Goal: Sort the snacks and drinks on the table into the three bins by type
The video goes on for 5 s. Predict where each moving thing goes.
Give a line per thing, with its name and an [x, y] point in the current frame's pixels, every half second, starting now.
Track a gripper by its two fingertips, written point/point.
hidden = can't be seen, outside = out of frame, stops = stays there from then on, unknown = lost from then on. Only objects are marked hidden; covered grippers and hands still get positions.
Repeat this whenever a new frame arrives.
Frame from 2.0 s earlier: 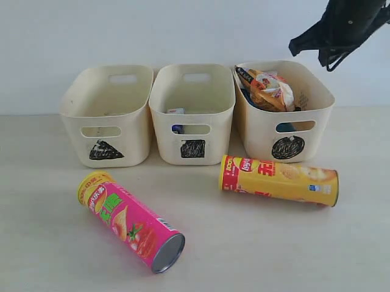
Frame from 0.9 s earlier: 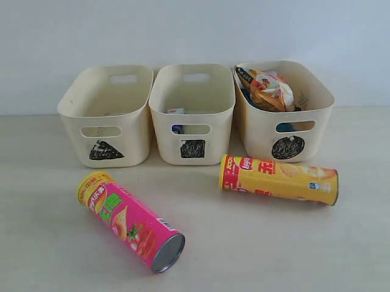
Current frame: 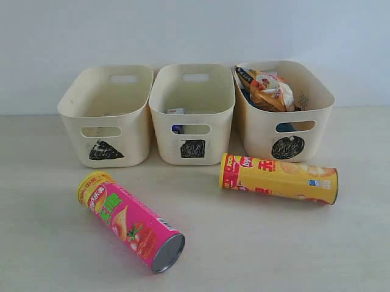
robot's left gripper: outside outside outside outside outside outside outside outside [15, 104]/[17, 105] [90, 119]/[91, 121] [106, 168]/[105, 171]

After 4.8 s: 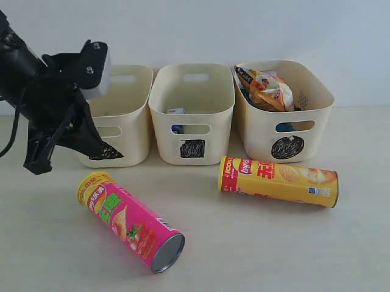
pink chips can: [130, 221] [130, 221] [130, 221] [129, 220] [128, 220] [127, 219] [121, 190] [108, 120] [96, 47] [102, 50] [111, 89]
robot's left gripper: [99, 152]/[99, 154] [133, 171]/[109, 203] [138, 173]/[104, 222] [134, 188]/[101, 232] [137, 201]/[107, 243] [127, 214]/[105, 242] [120, 185]/[113, 217] [96, 122]/[115, 148] [78, 49]/[109, 61] [98, 58]/[126, 63] [95, 87]/[122, 89]

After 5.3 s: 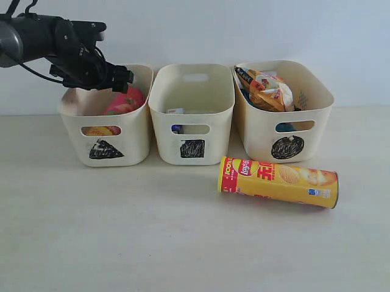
yellow chips can: [278, 182] [278, 182] [278, 182] [278, 182] [278, 182] [278, 182] [278, 182] [278, 182] [273, 168] [267, 153] [214, 131]
robot's left gripper: [92, 86]/[125, 89] [97, 75]/[107, 77] [97, 78]/[98, 78] [150, 106]/[151, 107] [241, 138]/[242, 140] [272, 151]/[281, 200] [286, 157]/[296, 202] [271, 169]/[280, 209] [270, 176]/[275, 206] [261, 147]/[268, 178] [213, 135]/[225, 170]

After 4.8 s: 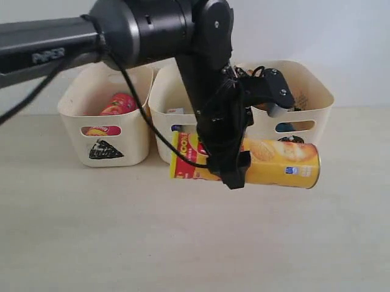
yellow chips can: [245, 160] [169, 87] [92, 33] [106, 45] [112, 62] [124, 102] [126, 111] stops
robot's left gripper: [232, 154]/[239, 188] [153, 81]/[177, 109] [75, 34]/[111, 47] [91, 52]/[122, 58] [101, 68]/[130, 73] [98, 73]/[135, 78] [91, 70]/[98, 72] [62, 72]/[64, 73] outside/[3, 71] outside outside

